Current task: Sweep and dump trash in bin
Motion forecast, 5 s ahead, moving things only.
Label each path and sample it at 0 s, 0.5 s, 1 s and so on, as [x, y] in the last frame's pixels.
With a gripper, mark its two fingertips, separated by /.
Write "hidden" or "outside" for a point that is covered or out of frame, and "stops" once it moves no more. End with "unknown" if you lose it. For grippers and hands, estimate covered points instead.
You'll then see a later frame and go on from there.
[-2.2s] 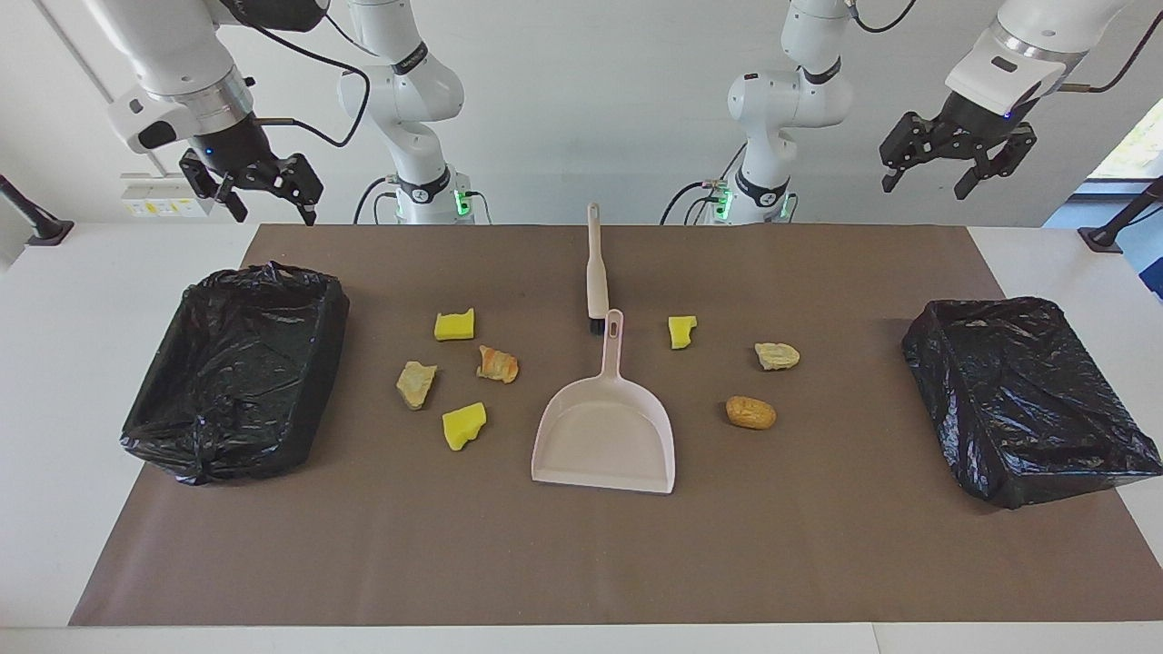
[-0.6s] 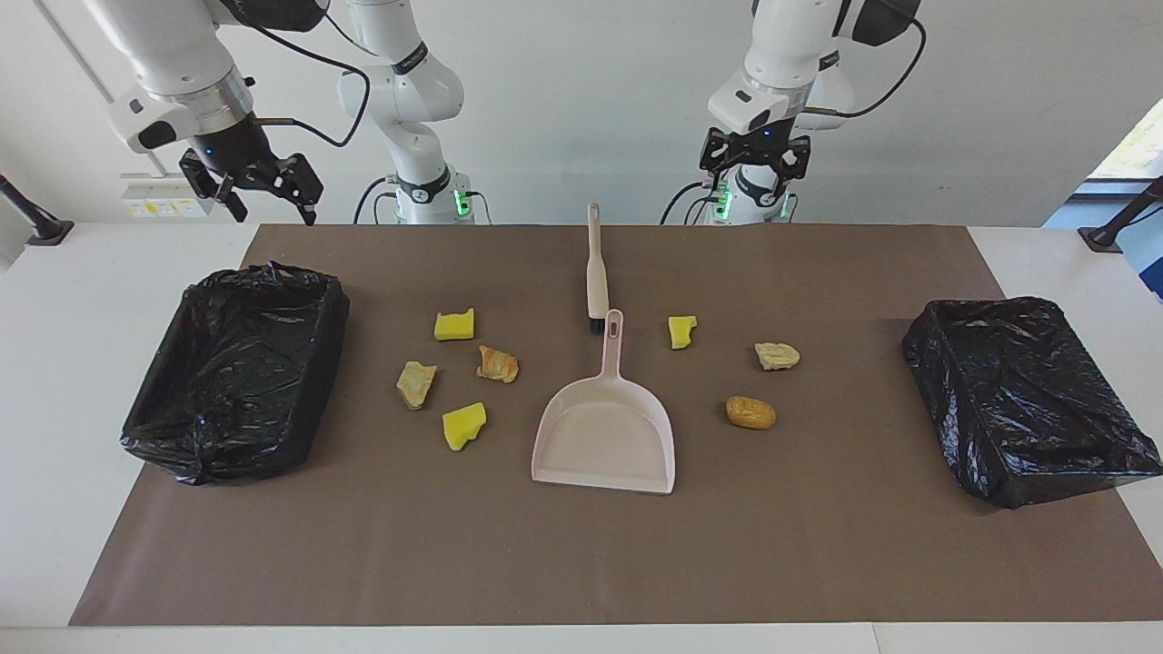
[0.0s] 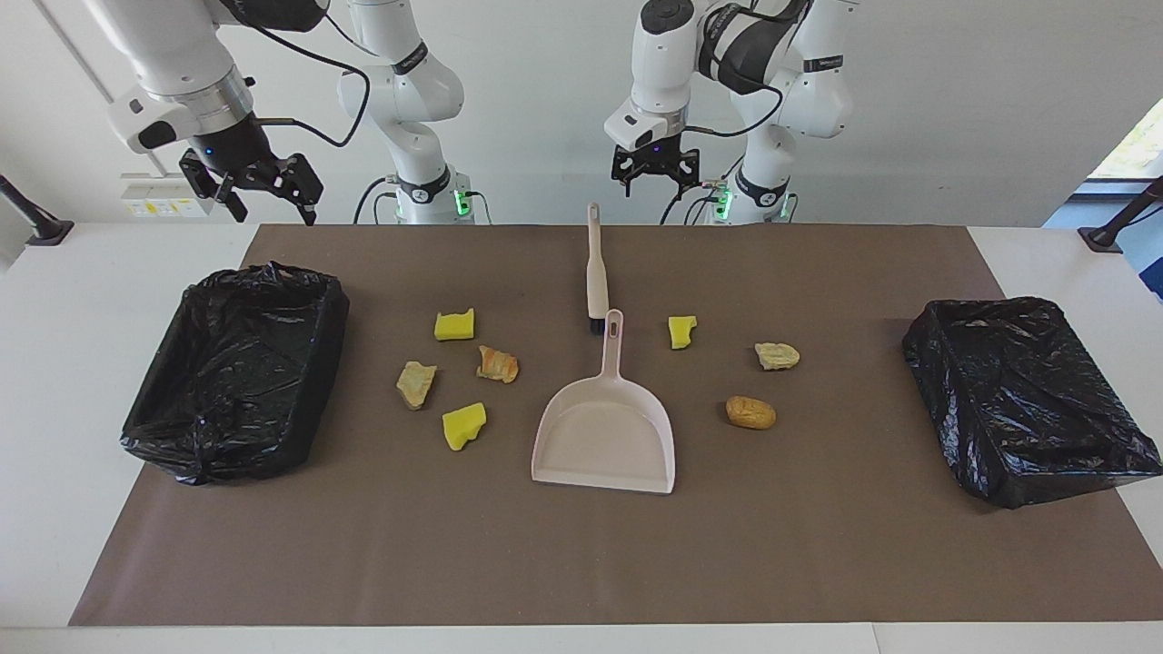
beige hand brush: [596, 274] [596, 274] [596, 274] [602, 276] [637, 282] [711, 307] [775, 360] [810, 417] [792, 401] [780, 357] [801, 339]
brown bread roll: [750, 412] [750, 412] [750, 412] [750, 412] [750, 412] [750, 412] [750, 412] [750, 412] [747, 409] [722, 367] [716, 359]
robot's left gripper: [631, 192]/[678, 195] [601, 201]/[644, 203] [579, 231]/[619, 233] [595, 235]/[608, 236] [629, 228]/[641, 228] [716, 252]/[729, 253] [790, 307]/[805, 311] [840, 365]/[854, 373] [835, 359]/[846, 369] [825, 307]/[835, 317] [829, 287]/[842, 294]
robot's right gripper: [245, 217]/[309, 221] [245, 217]/[309, 221] [245, 217]/[309, 221] [245, 217]/[309, 221] [245, 217]/[309, 221] [245, 217]/[309, 221] [248, 218]/[313, 221] [367, 267]/[429, 267] [503, 325]/[558, 328] [588, 332]/[637, 338] [589, 348]/[637, 354]

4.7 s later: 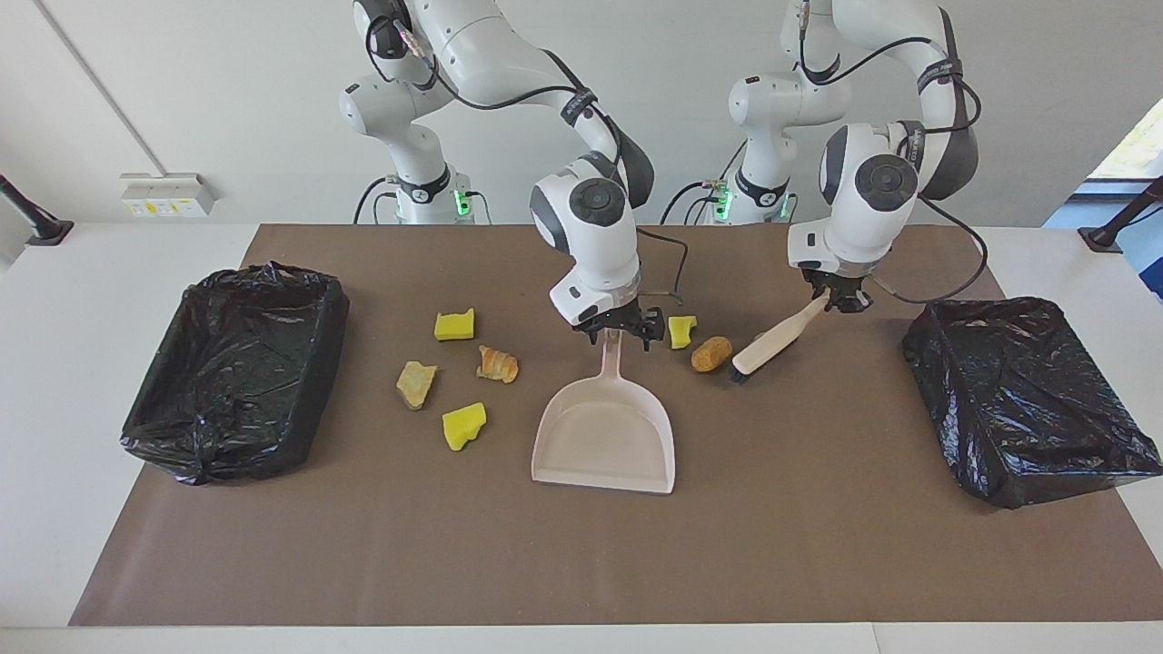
beige hand brush: [778, 340] [817, 338] [855, 337] [838, 333] [799, 330] [763, 324] [738, 320] [717, 320] [671, 307] [642, 285] [667, 300]
pink dustpan: [605, 420] [605, 420] [604, 420] [596, 415] [577, 392] [564, 364] [566, 330] [578, 313] [587, 314] stops
small yellow sponge piece: [681, 331] [681, 331] [681, 331] [681, 331] [681, 331] [681, 331] [681, 331] [671, 329] [647, 329] stops
rounded pale bread piece: [769, 343] [772, 347] [777, 350] [773, 349] [758, 348] [737, 344] [713, 339] [689, 340] [660, 334] [632, 329] [630, 328]
brown bread roll: [712, 354] [718, 362] [718, 362] [717, 362] [714, 363] [708, 363] [700, 363] [687, 365] [654, 365] stops
robot's left gripper: [822, 296]/[833, 305] [836, 284]/[850, 288] [854, 278]/[868, 279] [838, 277]/[852, 277] [816, 277]/[830, 277] [754, 270]/[767, 270] [732, 265]/[745, 265] [706, 268]/[719, 268] [664, 258]/[676, 258] [635, 228]/[648, 229] [638, 223]/[650, 223]
robot's right gripper: [596, 341]/[644, 347] [589, 347]/[637, 353] [595, 347]/[628, 351] [602, 350]/[619, 352] [564, 340]/[581, 339] [504, 298]/[520, 290] [488, 296]/[495, 283] [508, 294]/[513, 281] [520, 295]/[525, 282] stops

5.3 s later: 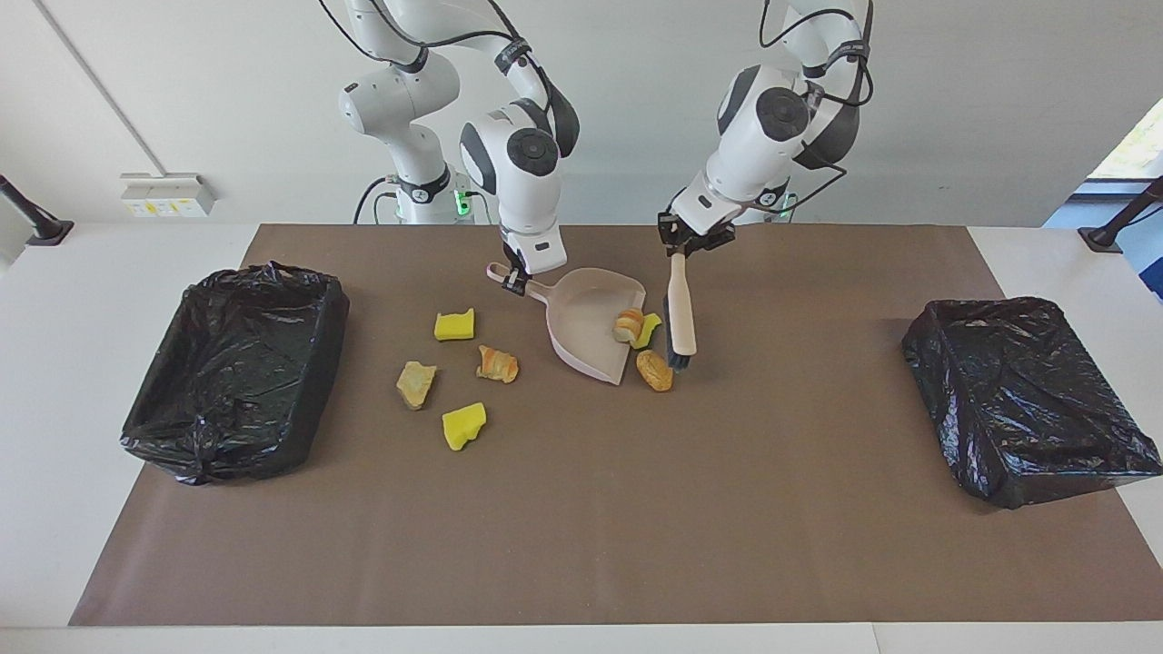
beige hand brush: [680, 307] [694, 355] [674, 343] [639, 306] [638, 285] [642, 274] [621, 273] [621, 244] [629, 218] [625, 218] [609, 231]
pink dustpan: [585, 320] [583, 320] [583, 322] [583, 322] [583, 322] [583, 322] [583, 322] [583, 322] [582, 323] [576, 331] [550, 347]
small yellow sponge piece: [647, 329] [647, 327] [640, 324] [620, 310] [618, 287] [622, 279] [598, 287] [595, 287] [601, 294] [597, 304] [577, 322]
rounded pale bread piece: [629, 327] [627, 325] [622, 322] [605, 315] [594, 313] [592, 312] [584, 313] [574, 311] [573, 312] [567, 321] [540, 336]
brown bread roll: [654, 371] [654, 371] [638, 365] [605, 352] [603, 352] [603, 352] [603, 352] [603, 352] [602, 354] [593, 364] [560, 384]
robot's left gripper: [673, 253]/[686, 255] [701, 307]/[714, 310] [686, 288]/[698, 292] [640, 248]/[651, 251] [639, 228]/[651, 230] [639, 218]/[652, 219] [605, 228]/[617, 227] [614, 190]/[626, 189] [626, 163]/[638, 161] [615, 173]/[626, 171] [601, 185]/[612, 185]
robot's right gripper: [519, 293]/[525, 281] [518, 299]/[524, 287] [518, 300]/[523, 288] [518, 300]/[523, 288] [518, 300]/[523, 288] [518, 300]/[523, 288] [518, 300]/[523, 288] [518, 300]/[523, 288] [517, 300]/[523, 288] [508, 307]/[515, 295] [481, 319]/[490, 306]

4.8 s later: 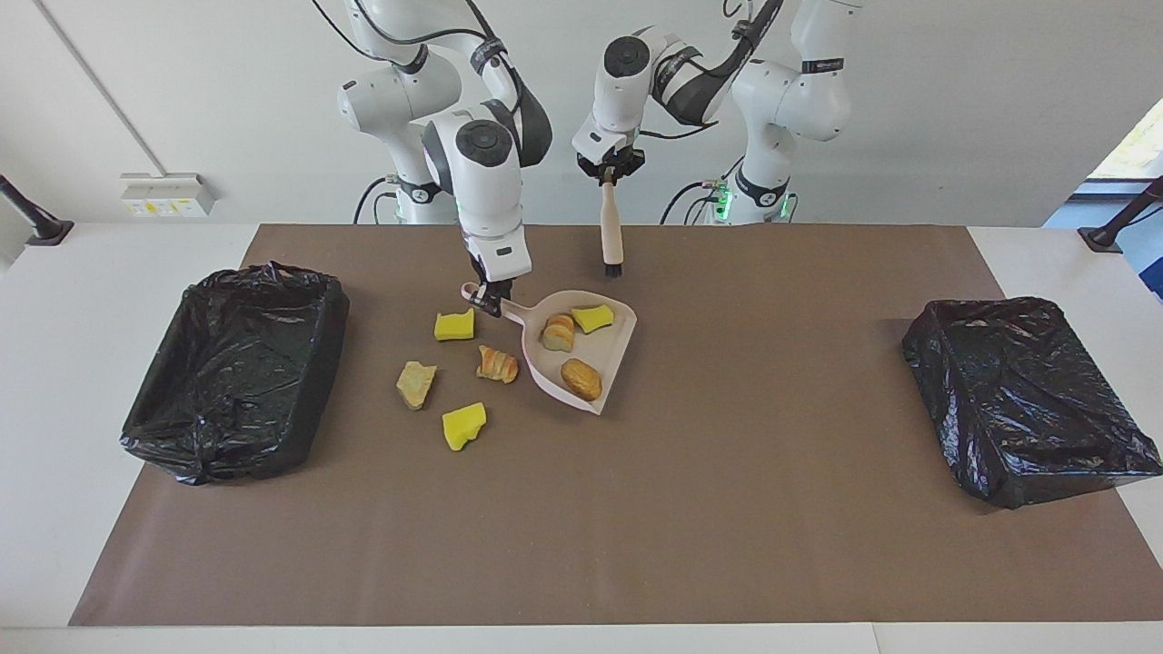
pink dustpan: [569, 343] [486, 351] [350, 342] [219, 325] [180, 327] [200, 337] [188, 330] [220, 323] [346, 357] [488, 399] [585, 414]
small yellow sponge piece: [592, 318] [519, 325] [391, 316] [266, 304] [238, 310] [300, 316] [291, 308] hidden [271, 320] stops
rounded pale bread piece: [558, 332] [478, 337] [347, 327] [218, 310] [194, 316] [284, 335] [290, 335] hidden [294, 331] stops
brown bread roll: [581, 378] [491, 389] [350, 380] [219, 356] [202, 359] [260, 375] [281, 375] stops
robot's left gripper: [603, 179]/[614, 179] [599, 195]/[610, 195] [591, 198]/[625, 198] [638, 236]/[683, 239] [741, 229]/[797, 236] [802, 199]/[866, 205] [806, 204]/[869, 210] [808, 202]/[872, 209] [827, 208]/[893, 215] [845, 217]/[913, 225] [846, 214]/[915, 223]
robot's right gripper: [495, 315]/[503, 303] [413, 317]/[424, 304] [254, 302]/[268, 287] [113, 285]/[128, 271] [69, 291]/[81, 275] [100, 307]/[110, 291] [95, 301]/[105, 285] [95, 252]/[111, 237] [261, 278]/[282, 269] [470, 321]/[489, 319] [588, 333]/[606, 335]

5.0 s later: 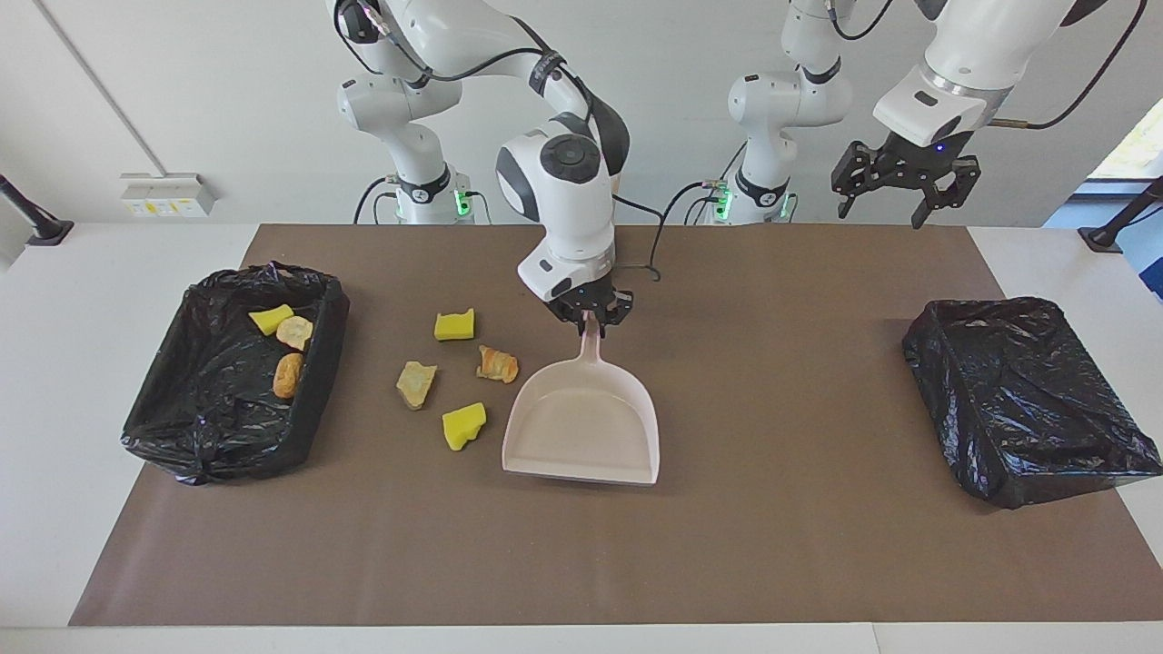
beige hand brush: hidden hidden hidden hidden [605, 231] [605, 231] [605, 231] [605, 231] [611, 234] [597, 245] [544, 265]
pink dustpan: [583, 414] [625, 418] [634, 411] [634, 411] [634, 411] [634, 411] [634, 411] [634, 411] [634, 411] [644, 412] [652, 411]
robot's left gripper: [846, 215]/[915, 223] [846, 215]/[915, 223] [840, 217]/[909, 226] [846, 218]/[915, 225] [809, 240]/[878, 245] [702, 307]/[761, 311] [640, 339]/[691, 341] [614, 340]/[662, 339] [621, 350]/[655, 349] [630, 352]/[646, 352] [674, 344]/[691, 348]
robot's right gripper: [585, 333]/[603, 335] [623, 345]/[639, 346] [621, 344]/[643, 343] [597, 329]/[646, 327] [582, 237]/[630, 235] [597, 178]/[639, 182] [593, 184]/[632, 188] [597, 185]/[630, 187] [617, 195]/[628, 195] [607, 206]/[618, 207] [556, 211]/[569, 213]

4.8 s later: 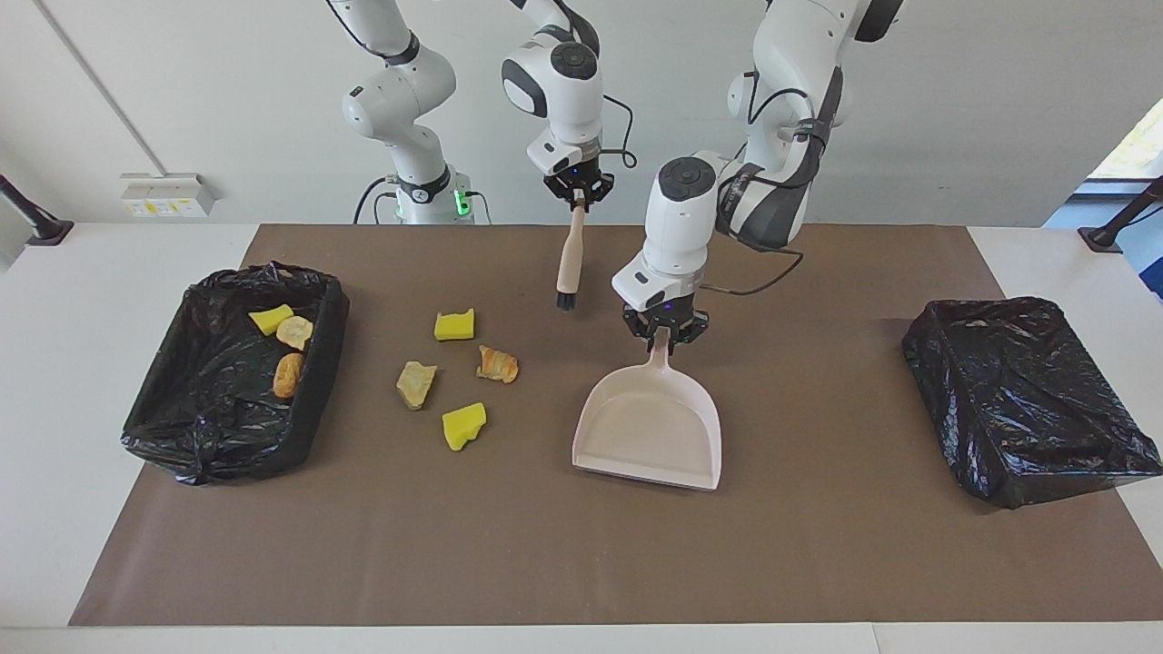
beige hand brush: [571, 254] [487, 290] [400, 333] [389, 371] [436, 369] [498, 357] [530, 339] [464, 307] [448, 302] [446, 302] [519, 305]
pink dustpan: [651, 414] [656, 405] [643, 385] [618, 362] [609, 350] [608, 343] [607, 338] stops
rectangular yellow sponge piece: [454, 325] [454, 325] [454, 325] [454, 325] [454, 325] [454, 325] [454, 325] [454, 325] [461, 325] [470, 325] [539, 332]
pale bread wedge: [416, 383] [416, 383] [416, 383] [418, 383] [460, 365] [525, 356] [575, 351] [579, 352] [582, 350] [585, 347] [593, 346]
orange croissant piece: [496, 365] [496, 365] [496, 365] [496, 365] [498, 365] [557, 361] [606, 358] [611, 359] [615, 357] stops
angular yellow sponge piece: [463, 425] [463, 425] [463, 425] [463, 425] [470, 427] [497, 429] [518, 431] stops
robot's left gripper: [651, 348]/[669, 350] [697, 341]/[712, 350] [699, 337]/[710, 349] [676, 322]/[682, 335] [665, 312]/[671, 326] [665, 304]/[670, 317] [665, 302]/[670, 315] [668, 303]/[674, 316] stops
robot's right gripper: [577, 209]/[588, 210] [488, 238]/[501, 240] [391, 273]/[405, 274] [372, 310]/[387, 311] [427, 310]/[441, 310] [504, 302]/[517, 301] [550, 285]/[563, 284] [470, 247]/[484, 250] [423, 230]/[436, 233] [454, 249]/[467, 250] [542, 256]/[553, 256]

